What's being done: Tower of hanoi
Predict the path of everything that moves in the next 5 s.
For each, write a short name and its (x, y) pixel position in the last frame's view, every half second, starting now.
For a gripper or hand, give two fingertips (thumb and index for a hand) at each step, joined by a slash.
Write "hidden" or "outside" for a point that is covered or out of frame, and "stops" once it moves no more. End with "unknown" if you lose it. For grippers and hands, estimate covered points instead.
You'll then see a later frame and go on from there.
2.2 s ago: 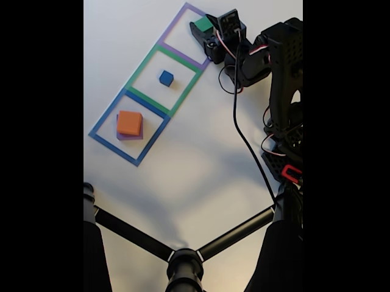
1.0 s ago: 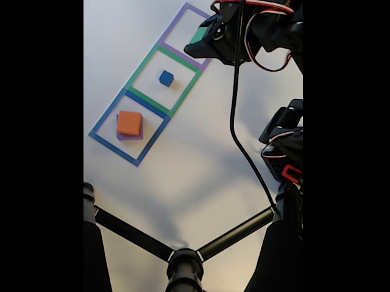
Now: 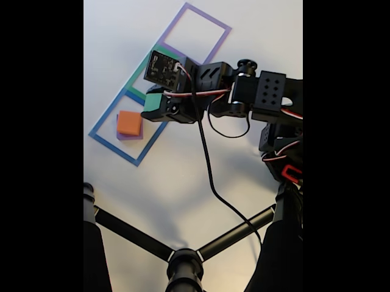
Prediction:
green block: (154, 103) (140, 106) (131, 115) (124, 116) (123, 117) stops
black robot gripper: (141, 114)/(148, 91) (127, 116)/(132, 96) (116, 125)/(121, 104) (110, 125)/(114, 106) (108, 127)/(113, 107) (107, 130)/(112, 107) (99, 130)/(105, 97) (145, 93)/(151, 69) (190, 56)/(197, 42) (219, 32)/(229, 22) (186, 57)/(208, 35)

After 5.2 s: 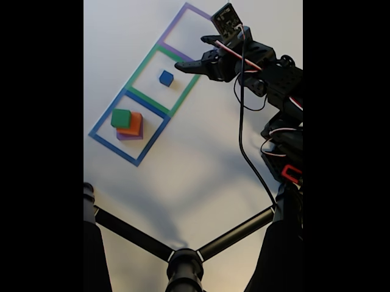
small blue cube: (166, 78) (166, 78) (166, 78) (166, 78) (166, 78) (168, 76) (170, 74) (172, 71) (168, 74) (160, 63) (173, 68)
black robot gripper: (175, 66)/(201, 39) (170, 82)/(193, 51) (162, 85)/(184, 54) (159, 88)/(180, 57) (158, 91)/(178, 61) (160, 87)/(177, 62) (162, 81)/(175, 63) (164, 74)/(174, 63) (162, 78)/(171, 67) (153, 68)/(162, 55) (166, 76)/(176, 59)

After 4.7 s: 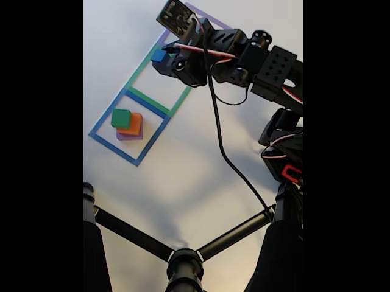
small blue cube: (160, 57) (185, 77) (182, 90) (150, 97) (131, 104) (121, 111) (120, 112) (120, 113) (124, 115) stops
black robot gripper: (152, 63)/(163, 49) (178, 87)/(187, 68) (175, 100)/(183, 80) (144, 105)/(150, 87) (125, 112)/(130, 95) (116, 118)/(121, 102) (115, 120)/(120, 103) (115, 121)/(120, 104) (116, 123)/(120, 105) (110, 128)/(115, 100) (104, 133)/(110, 94)

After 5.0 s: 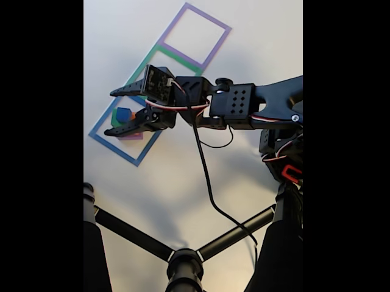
black robot gripper: (104, 133)/(110, 94) (140, 86)/(144, 73) (184, 67)/(187, 58) (181, 70)/(185, 62) (190, 71)/(192, 67) (198, 72)/(200, 72) (201, 77)/(203, 76) (206, 82)/(208, 83) (209, 87)/(212, 90) stops

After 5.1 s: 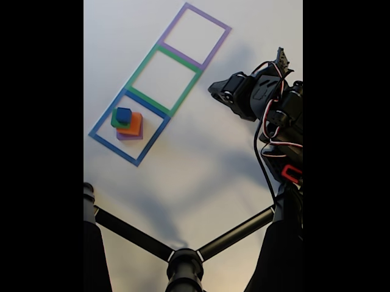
human hand: outside outside outside outside outside outside outside (171, 92)/(123, 78) (154, 118)/(109, 110) (142, 120)/(103, 121) (140, 117)/(103, 122)

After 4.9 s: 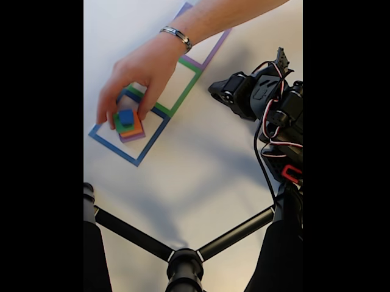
green block: (124, 123) (125, 122) (127, 121) (127, 121) (126, 119) (145, 78) (182, 25) (198, 20) stops
small blue cube: (126, 117) (127, 117) (128, 116) (125, 117) (124, 115) (143, 71) (182, 16) (198, 11) stops
orange block: (129, 124) (129, 125) (129, 125) (129, 125) (128, 123) (146, 83) (182, 32) (197, 27) stops
large purple block: (130, 128) (130, 128) (130, 128) (130, 128) (130, 126) (147, 88) (181, 37) (196, 33) stops
human hand: (141, 117)/(102, 122) (138, 116)/(110, 123) (138, 114)/(111, 120) (136, 116)/(106, 119) (141, 119)/(110, 121) (162, 86)/(132, 81) (196, 40)/(170, 26) (213, 36)/(184, 17) (227, 24)/(193, 4) outside outside

